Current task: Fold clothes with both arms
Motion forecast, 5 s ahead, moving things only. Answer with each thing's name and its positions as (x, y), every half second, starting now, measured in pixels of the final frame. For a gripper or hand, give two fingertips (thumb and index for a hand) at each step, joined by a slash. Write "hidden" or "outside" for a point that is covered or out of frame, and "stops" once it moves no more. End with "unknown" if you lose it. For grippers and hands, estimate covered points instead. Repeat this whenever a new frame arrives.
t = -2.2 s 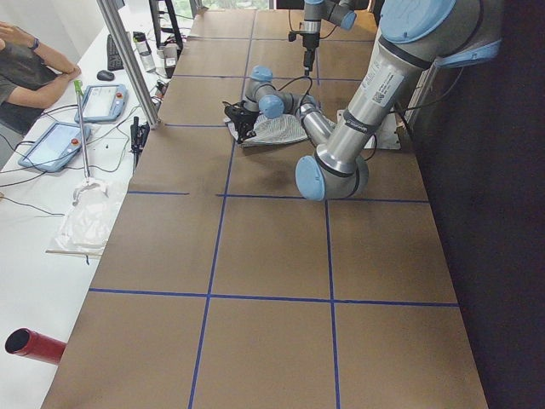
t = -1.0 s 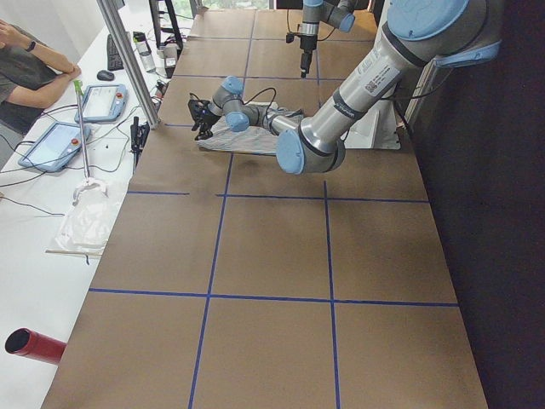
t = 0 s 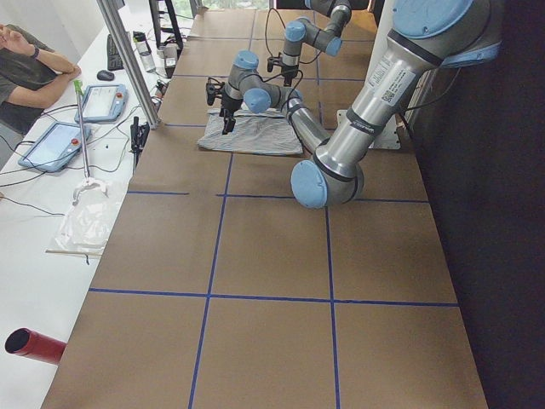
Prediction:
robot's left gripper: (224, 135)/(221, 119) (235, 134)/(234, 116) stops
robot's right gripper: (287, 103)/(288, 93) (285, 114)/(284, 101) (291, 118)/(289, 105) (292, 118)/(289, 104) (292, 114)/(289, 101) (293, 100)/(290, 87) (281, 101)/(278, 88) (266, 115)/(263, 101) (264, 116)/(260, 102) (260, 111)/(257, 98) (252, 97)/(248, 84)

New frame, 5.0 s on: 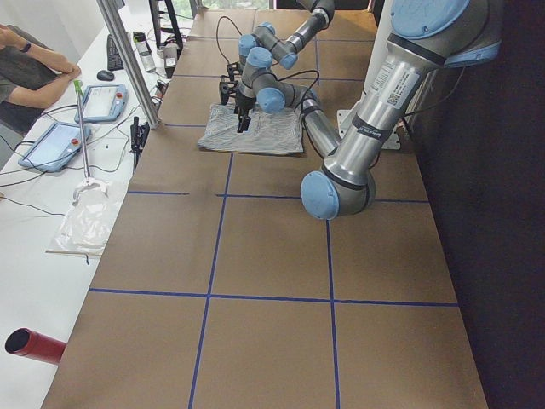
robot's left gripper: (240, 132)/(237, 115) (242, 132)/(239, 115) (269, 135)/(262, 119) (302, 145)/(291, 132) (309, 153)/(298, 142) (306, 157)/(294, 145) (304, 157)/(294, 148) (299, 154)/(298, 153) (299, 149)/(299, 149) stops
robot's right gripper: (251, 97)/(248, 83) (245, 96)/(242, 83) (256, 93)/(253, 83) (270, 92)/(269, 83) (271, 93)/(271, 83) (272, 93)/(271, 84) (272, 93)/(271, 84) (272, 93)/(271, 83) (277, 97)/(279, 87) (289, 106)/(298, 97) (294, 115)/(303, 105)

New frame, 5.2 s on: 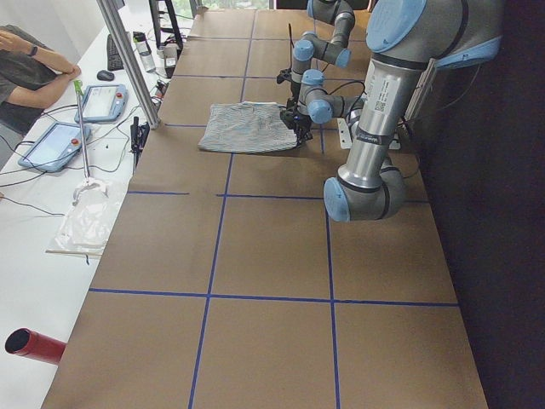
striped shirt: (251, 128) (251, 128) (251, 128) (251, 128) (251, 128) (251, 128) (251, 128) (259, 128) (266, 129) stops
human hand (with wristwatch) on the right: (3, 33)/(0, 38) (3, 33)/(0, 38) (7, 36)/(3, 40) (15, 41)/(9, 44) (23, 46)/(15, 48) (25, 46)/(18, 49) (27, 45)/(21, 50) (26, 43)/(19, 50) (26, 43)/(17, 50) (27, 46)/(19, 50) (29, 47)/(22, 52)
human hand on the left: (4, 41)/(12, 38) (4, 41)/(12, 38) (8, 43)/(16, 41) (16, 47)/(25, 47) (24, 51)/(34, 53) (26, 50)/(36, 54) stops
robot's left gripper: (299, 146)/(299, 145) (299, 145)/(299, 145) (299, 145)/(299, 145) (299, 145)/(299, 145) (300, 145)/(299, 145) (300, 145)/(299, 145) (300, 145)/(300, 144) (304, 141)/(304, 141) (324, 133)/(324, 133) (319, 128)/(319, 128) (293, 129)/(293, 129)
robot's right gripper: (293, 117)/(302, 107) (290, 121)/(299, 112) (290, 122)/(299, 112) (291, 122)/(299, 113) (293, 122)/(298, 116) (294, 121)/(297, 118) (294, 120)/(295, 119) (297, 115)/(298, 115) (310, 114)/(310, 114) (302, 112)/(302, 111) (283, 108)/(284, 108)

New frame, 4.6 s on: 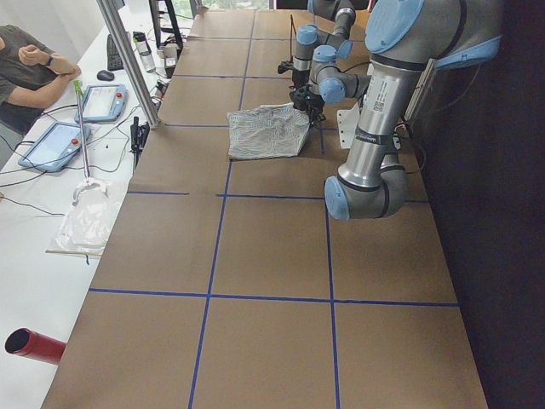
striped shirt: (267, 131) (263, 133) (260, 134) (256, 134) stops
human hand (with wristwatch) on the right: (27, 47)/(20, 50) (29, 47)/(22, 52) (31, 48)/(24, 53) (30, 48)/(23, 51) (31, 49)/(24, 51) (34, 50)/(28, 54) (31, 44)/(26, 53) (28, 38)/(25, 52) (22, 36)/(18, 50) (14, 38)/(8, 46) (7, 38)/(0, 41)
human hand on the left: (26, 50)/(37, 54) (28, 51)/(39, 55) (30, 52)/(40, 55) (30, 52)/(40, 56) (31, 52)/(41, 56) (33, 53)/(43, 57) (32, 51)/(41, 56) (31, 50)/(40, 54) (26, 48)/(34, 52) (17, 47)/(26, 50) (9, 45)/(19, 47)
robot's left gripper: (314, 128)/(313, 127) (291, 130)/(290, 129) (284, 132)/(283, 132) (238, 149)/(233, 140) (228, 151)/(220, 136) (235, 142)/(228, 126) (238, 143)/(230, 126) (239, 141)/(231, 125) (239, 141)/(232, 125) (234, 140)/(228, 122) (211, 154)/(212, 136)
robot's right gripper: (298, 110)/(299, 110) (280, 109)/(281, 109) (269, 112)/(269, 112) (235, 117)/(238, 115) (217, 109)/(227, 103) (232, 117)/(238, 107) (246, 126)/(246, 112) (245, 126)/(242, 112) (227, 110)/(222, 95) (216, 89)/(211, 75) (227, 51)/(223, 42)

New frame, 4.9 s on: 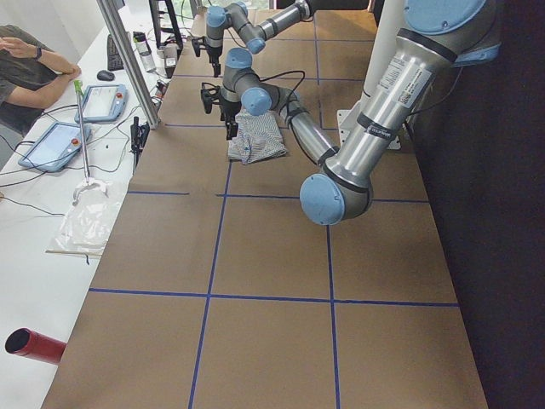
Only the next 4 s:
human hand (with wristwatch) on the right: (8, 39)/(0, 43) (6, 33)/(0, 36) (4, 27)/(0, 30) stops
human hand on the left: (10, 45)/(20, 49) (7, 43)/(15, 40) (4, 41)/(11, 31) outside outside outside outside outside outside
robot's left gripper: (218, 147)/(216, 129) (189, 191)/(199, 171) (195, 259)/(213, 236) (207, 291)/(224, 266) (224, 297)/(238, 270) (231, 292)/(243, 264) (232, 292)/(243, 263) (237, 295)/(245, 265) (238, 293)/(245, 264)
robot's right gripper: (223, 62)/(219, 51) (244, 20)/(240, 13) (262, 5)/outside (267, 5)/outside (267, 11)/(266, 5) (268, 13)/(268, 7) stops

